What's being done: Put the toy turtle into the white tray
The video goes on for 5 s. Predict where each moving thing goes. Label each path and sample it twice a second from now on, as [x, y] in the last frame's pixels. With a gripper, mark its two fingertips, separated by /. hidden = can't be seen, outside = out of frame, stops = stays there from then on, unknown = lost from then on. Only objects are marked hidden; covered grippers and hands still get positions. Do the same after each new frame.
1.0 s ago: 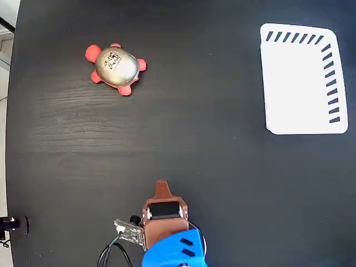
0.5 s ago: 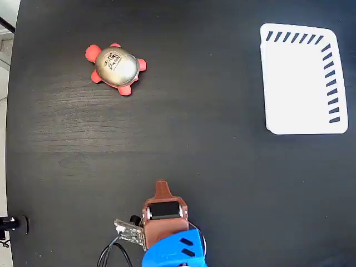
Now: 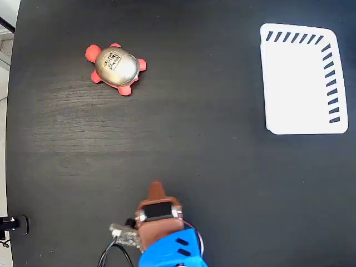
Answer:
red toy turtle with metallic shell: [116, 68] [116, 68] [116, 68] [116, 68] [116, 68] [116, 68] [116, 68] [116, 69] [115, 70] [116, 70] [132, 70]
brown gripper on blue arm: [156, 181]/[157, 186] [148, 171]/[149, 176] [131, 121]/[131, 127] [126, 89]/[124, 97] [128, 69]/[119, 89] [130, 51]/[114, 84] [132, 43]/[110, 82] [133, 49]/[109, 84] [129, 54]/[109, 84] [126, 57]/[111, 85] [143, 57]/[125, 87]

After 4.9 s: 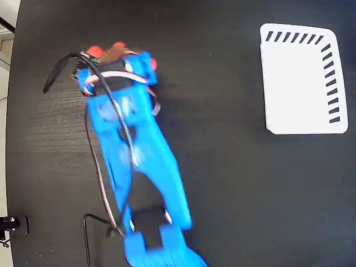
red toy turtle with metallic shell: [122, 70] [197, 70] [295, 85] [303, 77] [305, 75] [304, 76] [303, 78] [305, 83] stops
brown gripper on blue arm: [132, 57]/[116, 86] [212, 57]/[187, 90] [315, 81]/[282, 102] [322, 73]/[292, 93] [323, 70]/[294, 91] [321, 71]/[294, 92] [322, 71]/[293, 92] [334, 72]/[293, 93] [316, 79]/[289, 96] [247, 103]/[232, 116] [178, 128]/[174, 135]

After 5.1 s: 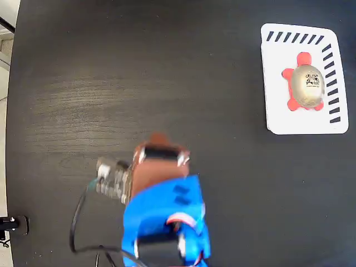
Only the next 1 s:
brown gripper on blue arm: [159, 134]/[159, 141] [162, 159]/[162, 165] [164, 181]/[165, 186]

